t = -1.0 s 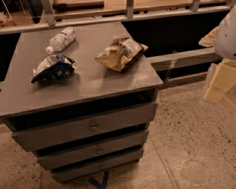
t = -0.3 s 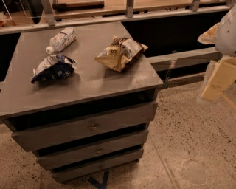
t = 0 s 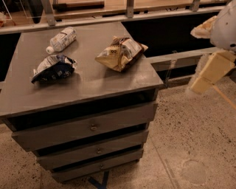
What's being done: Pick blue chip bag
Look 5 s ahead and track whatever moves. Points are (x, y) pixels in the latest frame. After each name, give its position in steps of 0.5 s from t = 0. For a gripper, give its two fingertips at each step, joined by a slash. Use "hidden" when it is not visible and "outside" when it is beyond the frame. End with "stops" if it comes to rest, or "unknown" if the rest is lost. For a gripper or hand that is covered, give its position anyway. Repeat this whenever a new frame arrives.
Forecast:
robot gripper with yellow fingers: (191, 93)/(191, 33) (153, 83)/(166, 22) (129, 77)/(149, 17) (113, 74)/(136, 15) (96, 71)/(123, 14) (91, 80)/(119, 20) (86, 89)/(115, 27) (85, 91)/(112, 36) (82, 92)/(104, 42) (75, 87)/(96, 43) (69, 84)/(89, 44)

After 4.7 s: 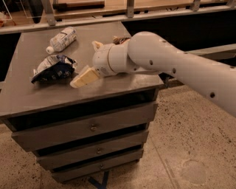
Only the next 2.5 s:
blue chip bag: (54, 69) (54, 69) (54, 69) (53, 68) (52, 65) (51, 60)
robot gripper with yellow fingers: (72, 85)/(93, 42) (67, 84)/(87, 44) (63, 82)/(83, 46) (62, 75)/(73, 55) (63, 67)/(68, 56) (64, 59)/(67, 53)

